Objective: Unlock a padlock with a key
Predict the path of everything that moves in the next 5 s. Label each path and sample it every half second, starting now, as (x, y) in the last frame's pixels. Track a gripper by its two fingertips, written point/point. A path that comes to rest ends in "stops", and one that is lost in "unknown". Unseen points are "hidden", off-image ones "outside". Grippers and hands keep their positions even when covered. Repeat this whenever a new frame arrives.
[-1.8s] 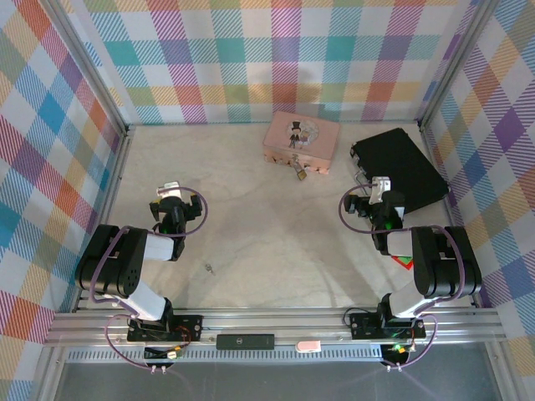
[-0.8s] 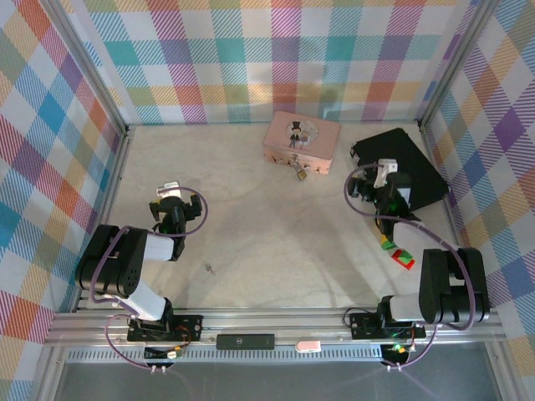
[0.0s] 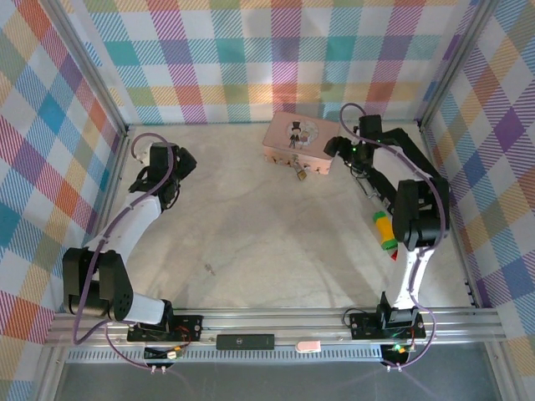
pink tin box: (301, 143) (293, 143) (280, 158) (275, 168) stops
brass padlock: (300, 172) (296, 172) (288, 186) (286, 197) stops
small metal key: (210, 269) (210, 269) (210, 269) (210, 269) (210, 269) (210, 269) (210, 269) hidden hidden hidden (284, 251)
robot's left gripper: (157, 172)/(181, 153) (188, 185)/(206, 168) (197, 188)/(214, 171) (203, 194)/(221, 178) (178, 218)/(200, 200) (179, 241)/(190, 231) (192, 264)/(201, 258) (201, 263)/(204, 261) (222, 249)/(222, 248) (276, 236)/(276, 236) (269, 229)/(278, 228)
robot's right gripper: (329, 150)/(347, 161) (313, 146)/(329, 152) (300, 162)/(312, 163) (301, 170)/(318, 169) (270, 210)/(288, 205) (244, 248)/(263, 241) (256, 238)/(285, 230) (278, 235)/(308, 228) (292, 226)/(323, 222) (317, 231)/(348, 231) (301, 239)/(322, 237)

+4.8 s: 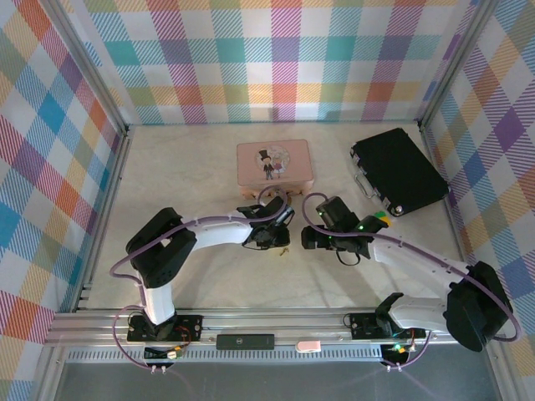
small metal key: (284, 251) (284, 251) (284, 251) (284, 251) (283, 255) (285, 255) (286, 254) (290, 253) (294, 251) (295, 250) hidden
robot's left gripper: (279, 235)/(286, 234) (230, 217)/(247, 210) (227, 218)/(245, 209) (227, 219)/(244, 210) (227, 225)/(244, 215) (236, 225)/(252, 215) (234, 224)/(251, 215) (233, 224)/(250, 214) (235, 222)/(251, 212) (240, 219)/(255, 209) (239, 218)/(254, 209)
robot's right gripper: (308, 236)/(334, 235) (281, 239)/(297, 237) (284, 244)/(291, 244) (284, 246)/(289, 246) (290, 247)/(290, 247) (288, 240)/(293, 240) (285, 252)/(294, 250) (286, 249)/(288, 249) (300, 245)/(301, 245) (292, 238)/(299, 238) (296, 247)/(302, 246)

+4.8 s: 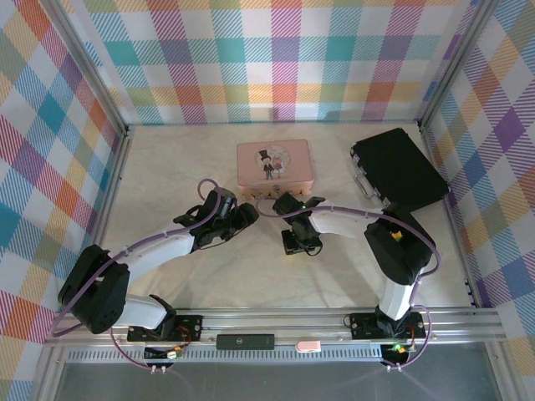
small metal key: hidden hidden hidden hidden hidden hidden (283, 222) (283, 221) (280, 219) (276, 216) (275, 212)
robot's left gripper: (239, 219)/(255, 210) (238, 218)/(254, 208) (238, 217)/(254, 207) (244, 215)/(256, 207) (257, 214)/(265, 208) (269, 216)/(275, 212) (276, 215)/(280, 213) (281, 217)/(283, 215) (281, 216)/(282, 216) (277, 214)/(277, 214) (273, 206)/(273, 206)
robot's right gripper: (293, 248)/(302, 246) (299, 247)/(301, 247) (298, 243)/(299, 243) (290, 226)/(290, 226) (286, 220)/(286, 220) (285, 219)/(285, 219) (286, 220)/(286, 220) (285, 219)/(285, 219) (284, 219)/(284, 219) (285, 214)/(286, 221) (296, 193)/(304, 204)

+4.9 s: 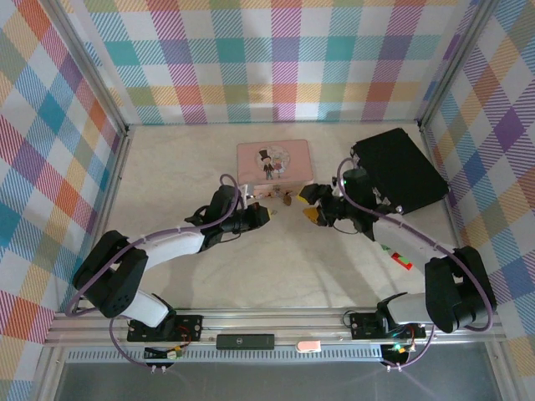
small metal key: (273, 212) (283, 211) (285, 216) (284, 217) (282, 214) (281, 203) (280, 197) (278, 195) (277, 193) stops
robot's left gripper: (270, 209)/(270, 209) (279, 204)/(279, 205) (280, 211)/(280, 212) (281, 212)/(281, 212) (270, 205)/(280, 207) (255, 207)/(266, 198) (261, 189)/(268, 180) (270, 185)/(274, 179) (272, 180)/(273, 180) (268, 172)/(268, 172) (279, 171)/(279, 171)
robot's right gripper: (298, 195)/(304, 208) (294, 211)/(299, 213) (289, 210)/(292, 211) (285, 213)/(287, 214) (287, 213)/(287, 213) (292, 199)/(292, 199) (285, 195)/(285, 195) (283, 193)/(283, 194) (281, 190)/(281, 190) (287, 188)/(292, 189) (281, 191)/(286, 190)

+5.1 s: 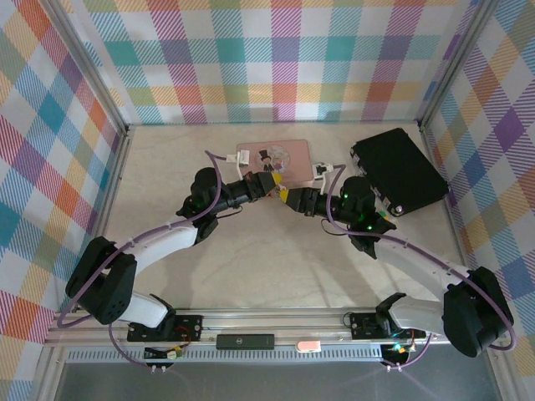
small metal key: (278, 190) (278, 186) (277, 184) (277, 183) (278, 185) (281, 190) (284, 194) (294, 197) (314, 197) (326, 198) (326, 199)
robot's left gripper: (279, 170)/(279, 170) (279, 168)/(279, 168) (277, 169)/(277, 169) (275, 168)/(275, 168) (274, 168)/(274, 168) (274, 168)/(274, 168) (260, 171)/(269, 164) (255, 202)/(273, 192) (274, 202)/(291, 196) (276, 195)/(292, 190) (254, 205)/(271, 205)
robot's right gripper: (282, 190)/(286, 190) (281, 185)/(283, 185) (282, 185)/(282, 185) (283, 184)/(284, 185) (280, 182)/(280, 183) (278, 182)/(279, 182) (284, 188)/(284, 188) (301, 195)/(302, 195) (330, 196)/(330, 196) (335, 197)/(335, 198) (334, 200)/(334, 200)

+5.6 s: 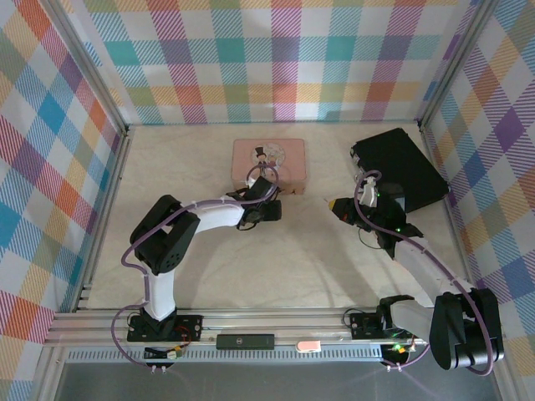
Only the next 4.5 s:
pink tin box: (269, 166) (269, 166) (269, 166) (263, 172) (260, 172) (259, 168) stops
brass padlock: hidden hidden (268, 205) (271, 209) (274, 209) (277, 204) stops
small metal key: (327, 201) (327, 202) (325, 203) (320, 208) (312, 215) (300, 222) (293, 216) (287, 211) stops
robot's left gripper: (254, 204)/(276, 204) (259, 198)/(276, 198) (271, 191)/(276, 191) (277, 194)/(279, 193) (276, 197)/(277, 196) (278, 191)/(279, 190) stops
robot's right gripper: (333, 202)/(333, 202) (333, 202)/(333, 202) (331, 203)/(331, 203) (328, 207)/(328, 207) (309, 219)/(309, 219) (302, 223)/(303, 224) (296, 216)/(296, 216) (290, 211)/(291, 211) stops

